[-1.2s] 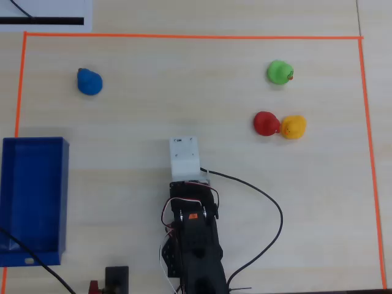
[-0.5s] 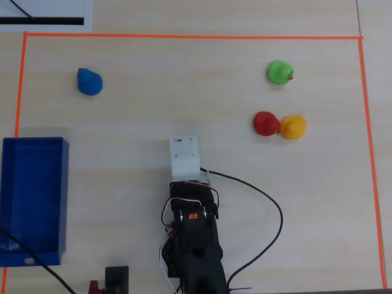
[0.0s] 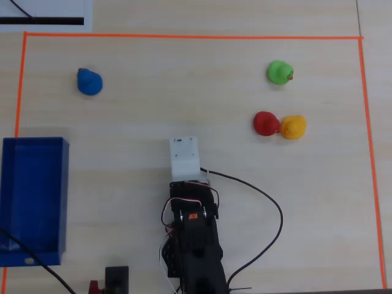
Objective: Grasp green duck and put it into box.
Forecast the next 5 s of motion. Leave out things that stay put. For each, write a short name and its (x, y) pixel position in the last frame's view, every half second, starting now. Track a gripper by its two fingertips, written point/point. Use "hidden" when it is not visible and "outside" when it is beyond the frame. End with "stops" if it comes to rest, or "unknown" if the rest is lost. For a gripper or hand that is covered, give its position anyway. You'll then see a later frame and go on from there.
gripper: (188, 184)/(185, 184) (188, 184)/(185, 184) (190, 184)/(189, 184) (216, 147)/(206, 145) (316, 74)/(302, 61) (327, 81)/(307, 63) (315, 83)/(297, 67) (309, 72)/(290, 57) (301, 73)/(283, 59) (298, 70)/(279, 57) (295, 71)/(277, 59)

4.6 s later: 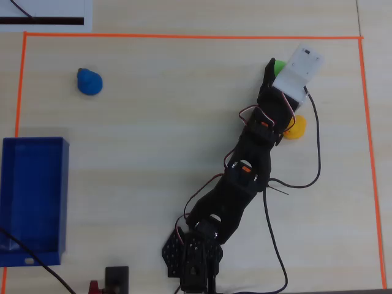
green duck: (280, 72) (280, 73) (280, 73) hidden hidden hidden hidden (26, 217) stops
gripper: (296, 70)/(278, 58) (295, 70)/(278, 58) (294, 72)/(290, 69) (276, 59)/(273, 56) (159, 97)/(155, 94) (57, 176)/(52, 176) (16, 190)/(11, 190) (25, 186)/(4, 189) (88, 105)/(88, 105) (178, 117)/(178, 117) (186, 140)/(186, 140)

